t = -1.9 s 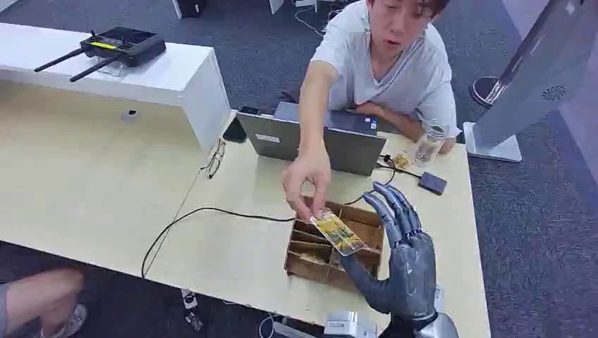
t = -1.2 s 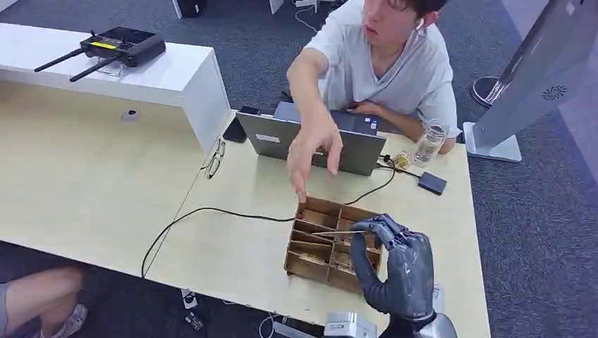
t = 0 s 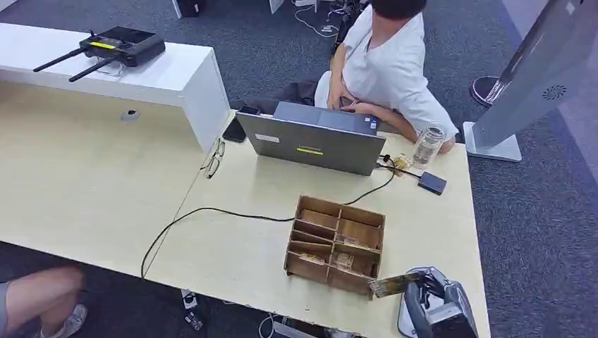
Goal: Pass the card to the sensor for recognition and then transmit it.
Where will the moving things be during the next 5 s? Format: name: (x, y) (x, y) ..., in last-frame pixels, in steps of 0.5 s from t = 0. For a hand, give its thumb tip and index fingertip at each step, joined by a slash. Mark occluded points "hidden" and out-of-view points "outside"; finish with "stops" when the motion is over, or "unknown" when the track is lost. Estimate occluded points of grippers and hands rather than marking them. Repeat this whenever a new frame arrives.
yellow picture card: (396, 284) (404, 304) (404, 302) (410, 302) (418, 303) (425, 303) (426, 305) (425, 306) (424, 305) (423, 304) (428, 271)
robot hand: (412, 285)/(406, 275) (419, 303)/(411, 292) (419, 302)/(413, 291) (425, 302)/(417, 293) (431, 303)/(423, 294) (437, 303)/(428, 296) (436, 303)/(427, 296) (433, 303)/(424, 297) (431, 303)/(423, 295) (432, 301)/(423, 294) (445, 270)/(437, 261)
human hand on the left: (353, 100)/(340, 109) (352, 100)/(340, 109) (350, 102)/(339, 110) (350, 99)/(341, 108) (351, 95)/(345, 105) (352, 91)/(349, 102) (350, 93)/(346, 105) (348, 97)/(341, 109) (345, 102)/(339, 110) (340, 106)/(334, 112) outside
human hand on the right: (349, 106)/(341, 109) (348, 106)/(340, 109) (346, 106)/(339, 110) (349, 105)/(343, 110) (354, 103)/(348, 111) (359, 100)/(354, 111) (356, 100)/(350, 111) (350, 101)/(344, 111) (346, 104)/(338, 111) (340, 107)/(333, 112) (335, 100)/(328, 105)

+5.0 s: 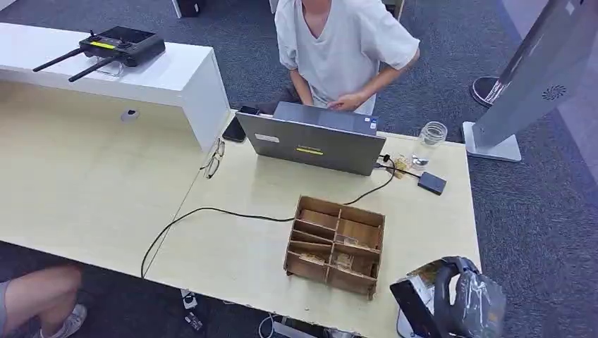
yellow picture card: (428, 271) (426, 249) (394, 231) (363, 212) (339, 200) (332, 195) (322, 162) (296, 87) hidden hidden hidden
robot hand: (445, 270)/(437, 261) (451, 249)/(441, 239) (419, 228)/(408, 219) (387, 207)/(376, 199) (360, 192)/(350, 185) (349, 188)/(341, 179) (338, 194)/(345, 168) (312, 211)/(359, 146) (327, 246)/(356, 159) (352, 284)/(348, 180) (352, 305)/(343, 200)
human hand on the right: (335, 100)/(328, 105) (345, 51)/(327, 78) (338, 104)/(337, 120) (330, 158)/(347, 162) (329, 186)/(351, 188) (329, 182)/(344, 190) (316, 159)/(323, 156) (294, 93)/(283, 69) (301, 88)/(290, 71) (314, 99)/(308, 96) (323, 104)/(320, 111)

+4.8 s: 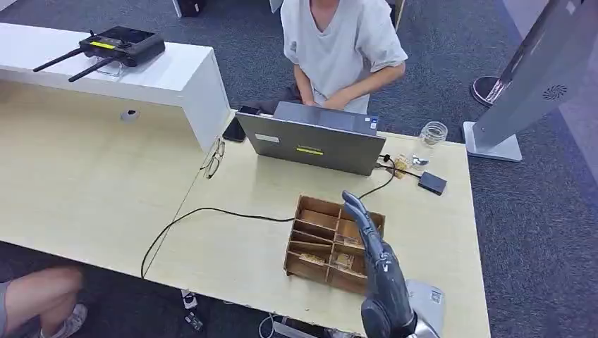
robot hand: (367, 307)/(344, 193) (329, 301)/(341, 210) (310, 294)/(340, 221) (323, 286)/(344, 224) (336, 280)/(358, 221) (344, 273)/(369, 216) (342, 268)/(362, 212) (339, 263)/(352, 213) (340, 261)/(348, 224) (340, 261)/(346, 228) (344, 258)/(346, 232)
human hand on the right: (322, 105)/(320, 111) (323, 103)/(322, 110) (318, 100)/(316, 107) (311, 97)/(306, 105) (312, 91)/(306, 100) (321, 37)/(321, 38) (330, 6)/(335, 0) (333, 28)/(338, 27) (333, 81)/(339, 93) (333, 103)/(340, 120) (332, 103)/(342, 122)

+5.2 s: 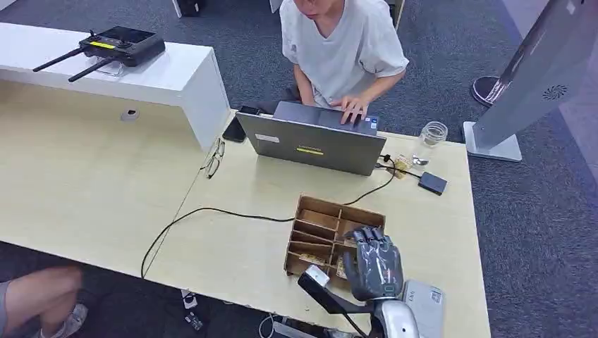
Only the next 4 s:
yellow picture card: (355, 243) (359, 246) (362, 237) (360, 224) (355, 213) (350, 201) (348, 195) (348, 191) (348, 187)
robot hand: (347, 255)/(347, 234) (351, 250)/(352, 237) (357, 238)/(356, 230) (358, 225)/(355, 218) (355, 215)/(352, 208) (352, 204)/(350, 197) (349, 197)/(347, 187) (344, 193)/(344, 177) (339, 189)/(341, 166)
human hand on the right: (331, 103)/(343, 122) (336, 103)/(347, 121) (338, 102)/(348, 119) (337, 114)/(348, 132) (336, 137)/(350, 153) (336, 159)/(351, 175) (332, 171)/(350, 185) (327, 177)/(348, 188) (321, 182)/(346, 190)

